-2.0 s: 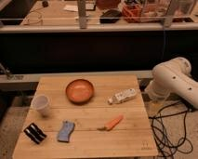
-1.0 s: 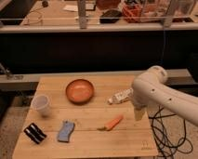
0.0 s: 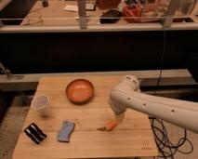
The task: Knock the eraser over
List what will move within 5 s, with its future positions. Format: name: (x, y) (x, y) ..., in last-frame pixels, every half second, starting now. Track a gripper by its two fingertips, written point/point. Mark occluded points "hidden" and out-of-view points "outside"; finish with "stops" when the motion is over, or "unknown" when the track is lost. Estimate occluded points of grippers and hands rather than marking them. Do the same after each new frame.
robot's right gripper: (119, 122)/(111, 102) (123, 123)/(115, 102) (125, 122)/(119, 103) (123, 118)/(121, 111) (116, 121)/(116, 119) (111, 119)/(110, 117) (106, 116)/(105, 115) (106, 115)/(105, 113) (105, 114)/(104, 112) (101, 112)/(100, 110) (94, 110)/(93, 108)

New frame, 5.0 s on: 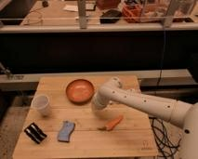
robot's right gripper: (94, 110)/(93, 108) (87, 110)/(87, 108) (85, 110)/(84, 109) (81, 111)/(80, 109) (73, 111)/(72, 109) (67, 110)/(66, 109) (62, 109)/(61, 108) (53, 112)/(52, 110) (51, 112)/(50, 110) (47, 115)/(46, 114) (42, 121)/(41, 120)

